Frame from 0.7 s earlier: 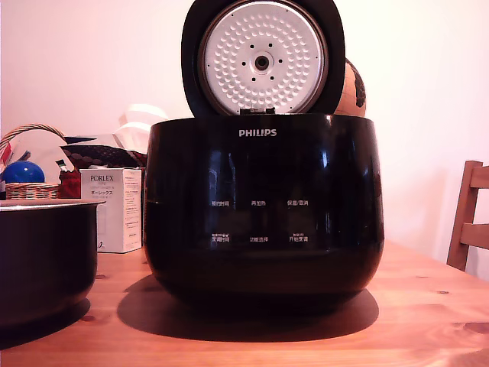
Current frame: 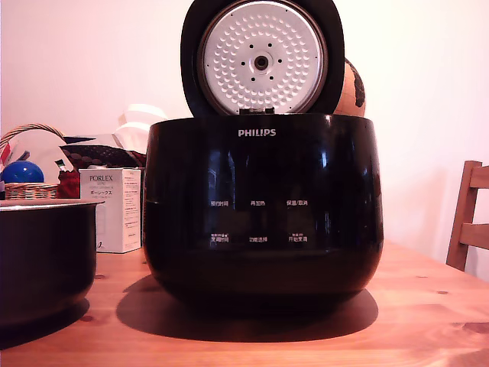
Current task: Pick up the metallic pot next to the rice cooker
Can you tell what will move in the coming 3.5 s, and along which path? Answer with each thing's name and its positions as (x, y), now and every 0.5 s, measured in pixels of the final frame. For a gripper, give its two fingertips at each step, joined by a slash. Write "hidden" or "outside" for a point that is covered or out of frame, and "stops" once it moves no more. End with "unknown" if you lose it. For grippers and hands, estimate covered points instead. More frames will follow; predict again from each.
dark metallic pot: (40, 261) (40, 261) (40, 261) (40, 261) (36, 257) (32, 252) (19, 214) (29, 151)
black robot gripper: outside outside outside (9, 264)/(23, 248) (5, 259)/(18, 243) (0, 252)/(11, 237) outside outside

